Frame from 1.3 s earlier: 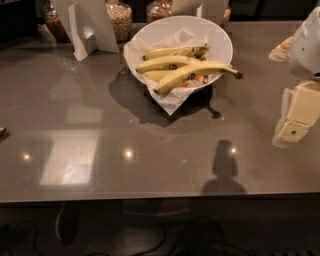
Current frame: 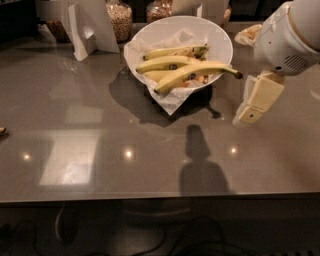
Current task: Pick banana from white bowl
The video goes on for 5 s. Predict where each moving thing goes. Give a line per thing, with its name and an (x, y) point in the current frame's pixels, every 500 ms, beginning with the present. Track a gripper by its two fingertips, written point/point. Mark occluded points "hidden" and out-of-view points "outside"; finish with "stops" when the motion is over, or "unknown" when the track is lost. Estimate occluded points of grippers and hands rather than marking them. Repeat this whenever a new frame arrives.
robot gripper: (238, 123)/(237, 40) (224, 105)/(223, 42) (210, 87)/(210, 45) (200, 75)/(200, 45) (195, 74)/(197, 44) (193, 76)/(193, 46) (190, 79)/(190, 50) (187, 82)/(186, 54) (187, 85)/(186, 58) (188, 85)/(186, 60) (189, 84)/(187, 61)

